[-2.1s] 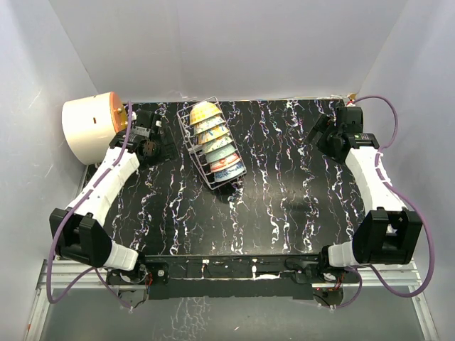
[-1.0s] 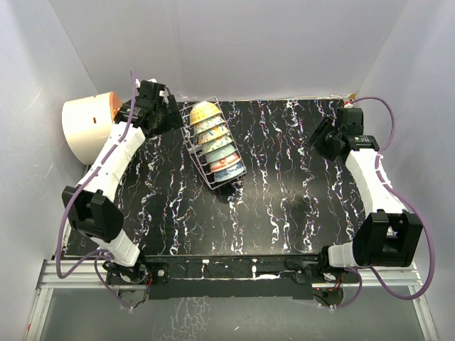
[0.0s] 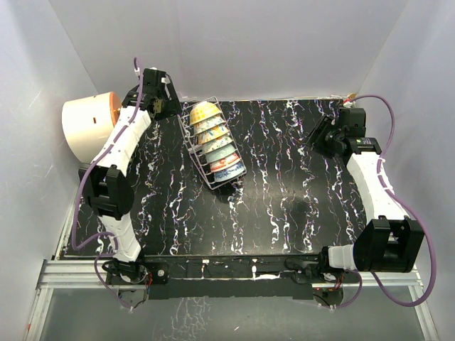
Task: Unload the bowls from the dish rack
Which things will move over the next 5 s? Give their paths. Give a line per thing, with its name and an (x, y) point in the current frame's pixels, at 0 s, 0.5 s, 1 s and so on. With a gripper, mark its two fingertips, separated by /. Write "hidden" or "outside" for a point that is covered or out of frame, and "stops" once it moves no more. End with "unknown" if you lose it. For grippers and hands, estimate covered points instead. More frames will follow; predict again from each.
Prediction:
white wire dish rack: (211, 145) (211, 145) (211, 145) (211, 145) (211, 145) (211, 145) (208, 145) (203, 147) (198, 151) (193, 155) (189, 158)
yellow checkered bowl: (204, 113) (204, 113) (204, 113) (204, 113) (204, 113) (203, 113) (200, 114) (193, 117) (185, 122) (178, 128) (173, 134)
white bowl with orange flower: (208, 124) (208, 124) (208, 124) (208, 124) (208, 124) (207, 124) (204, 124) (199, 126) (192, 130) (186, 135) (182, 140)
yellow and blue floral bowl: (212, 133) (212, 133) (212, 133) (212, 133) (212, 133) (211, 133) (209, 133) (204, 135) (199, 138) (194, 142) (190, 146)
white bowl with green pattern: (216, 142) (216, 142) (216, 142) (216, 142) (216, 142) (216, 142) (213, 142) (210, 144) (205, 146) (201, 149) (198, 152)
pale green bowl: (220, 151) (220, 151) (220, 151) (220, 151) (220, 151) (220, 151) (218, 151) (215, 152) (212, 153) (209, 156) (206, 158)
red patterned bowl: (224, 161) (224, 161) (224, 161) (224, 161) (224, 161) (224, 161) (222, 161) (220, 161) (218, 161) (216, 162) (214, 163)
robot's left gripper: (157, 118)/(176, 112) (159, 120)/(178, 113) (158, 121)/(177, 114) (158, 121)/(177, 115) (158, 121)/(177, 115) (155, 122)/(175, 116) (152, 123)/(172, 117) (145, 128)/(165, 123) (138, 136)/(159, 130) (132, 146)/(153, 140) (127, 157)/(149, 150)
robot's right gripper: (304, 142)/(313, 148) (304, 143)/(313, 149) (303, 144)/(313, 149) (303, 144)/(313, 150) (303, 144)/(313, 150) (303, 144)/(313, 150) (303, 144)/(312, 150) (301, 146)/(310, 151) (299, 149)/(309, 155) (297, 155)/(306, 161) (295, 154)/(303, 160)

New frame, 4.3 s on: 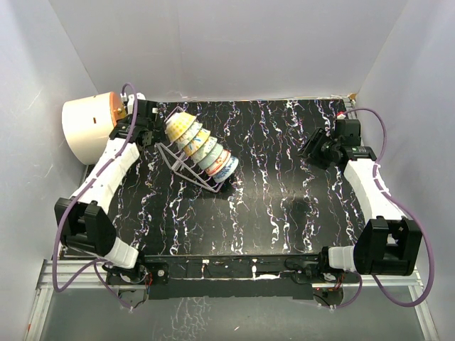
white wire dish rack: (194, 153) (190, 157) (187, 161) (183, 163) stops
yellow checkered bowl: (180, 126) (175, 132) (170, 138) (166, 143) stops
white bowl with orange flower: (188, 134) (183, 139) (179, 144) (175, 148) stops
yellow and blue floral bowl: (196, 141) (191, 145) (187, 149) (184, 153) stops
white bowl with green pattern: (203, 148) (199, 151) (196, 154) (193, 157) stops
pale green bowl: (210, 155) (207, 157) (204, 159) stops
robot's left gripper: (133, 144)/(154, 138) (129, 153)/(150, 146) (125, 162)/(147, 155) (123, 168)/(145, 161) (119, 166)/(143, 159) (113, 137)/(142, 126) (148, 121)/(176, 117) (152, 128)/(180, 127) (152, 134)/(180, 135) (151, 138)/(179, 140) (151, 137)/(178, 139)
robot's right gripper: (298, 154)/(307, 160) (295, 155)/(303, 161) (291, 155)/(299, 161) (282, 160)/(290, 166) (280, 158)/(288, 164) (289, 143)/(302, 150) (305, 120)/(327, 131) (298, 131)/(319, 141) (296, 134)/(317, 144) stops

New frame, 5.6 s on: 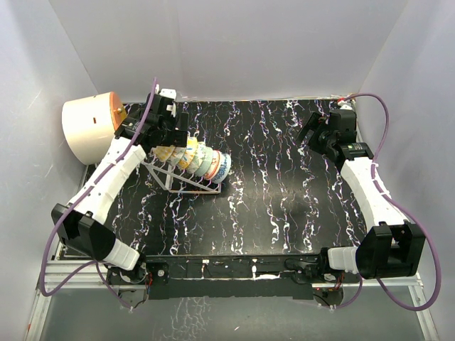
yellow checkered bowl: (166, 143) (166, 143) (166, 143) (166, 143) (166, 143) (164, 142) (163, 140) (162, 137) (163, 133) (165, 128) (170, 122)
robot's left gripper: (154, 138)/(180, 140) (154, 137)/(178, 139) (156, 137)/(177, 138) (156, 136)/(176, 138) (156, 136)/(176, 138) (156, 134)/(175, 136) (154, 129)/(174, 131) (153, 127)/(173, 129) (154, 122)/(174, 123) (157, 117)/(178, 118) (161, 107)/(181, 106)

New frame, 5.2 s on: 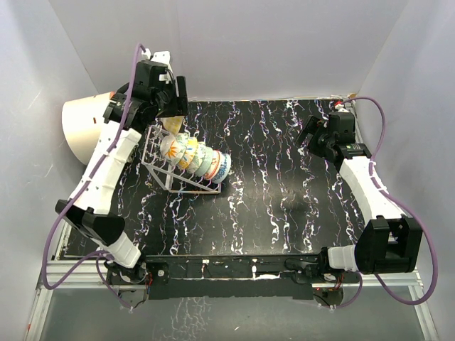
yellow checkered bowl: (172, 119) (186, 115) (203, 114) (218, 114) (222, 111) (224, 110) (225, 111) (237, 114) (253, 117) (277, 136) (297, 159)
robot's left gripper: (165, 107)/(186, 106) (179, 105)/(198, 102) (196, 109)/(213, 103) (207, 107)/(221, 100) (211, 105)/(224, 97) (213, 103)/(226, 95) (213, 104)/(225, 96) (208, 110)/(225, 99) (192, 108)/(214, 97) (179, 119)/(203, 110) (176, 122)/(201, 114)
robot's right gripper: (295, 140)/(315, 150) (295, 140)/(315, 150) (281, 134)/(297, 141) (242, 119)/(251, 124) (222, 118)/(230, 122) (224, 115)/(228, 118) (227, 119)/(227, 120) (227, 124)/(228, 125) (241, 126)/(241, 127) (297, 141)/(297, 142) (307, 172)/(307, 172)

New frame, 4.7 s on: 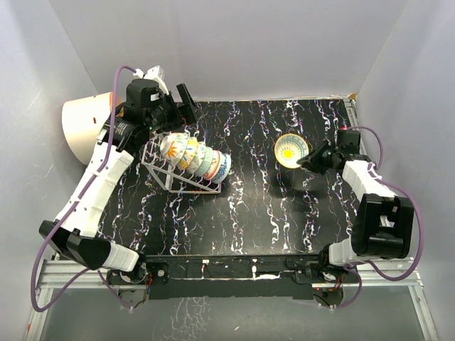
yellow checkered bowl: (291, 151) (301, 167) (306, 170) stops
robot's left gripper: (178, 121)/(202, 113) (176, 124)/(201, 116) (175, 124)/(201, 116) (175, 123)/(200, 117) (163, 126)/(191, 122) (158, 132)/(186, 131) (160, 137)/(188, 138) (162, 138)/(190, 141) (163, 143)/(191, 148) stops
robot's right gripper: (299, 162)/(300, 163) (309, 179)/(309, 180) (312, 181)/(313, 184) (312, 174)/(318, 185) (326, 161)/(334, 173) (319, 144)/(330, 155) (315, 144)/(326, 155) stops

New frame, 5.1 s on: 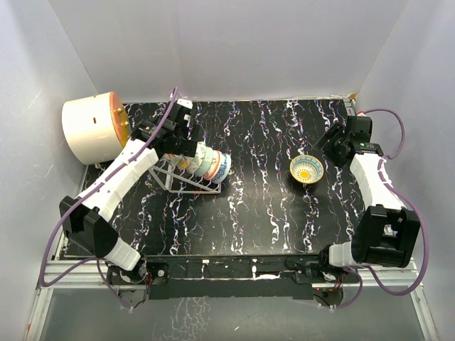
white bowl with orange flower: (175, 148) (175, 148) (174, 147) (173, 146) (172, 143) (173, 140) (174, 136) (178, 129) (187, 125) (199, 124) (210, 124)
robot's left gripper: (164, 145)/(188, 150) (166, 144)/(185, 148) (166, 143)/(184, 147) (165, 139)/(184, 144) (164, 134)/(183, 139) (164, 129)/(183, 134) (164, 123)/(183, 127) (170, 115)/(190, 118) (182, 113)/(201, 116) (194, 113)/(212, 114) (200, 115)/(217, 115)
robot's right gripper: (315, 147)/(326, 158) (315, 147)/(326, 158) (313, 151)/(325, 161) (312, 151)/(323, 161) (310, 151)/(322, 161) (310, 151)/(321, 161) (310, 150)/(321, 160) (309, 149)/(320, 159) (306, 146)/(317, 155) (262, 131)/(274, 136) (224, 129)/(232, 129)

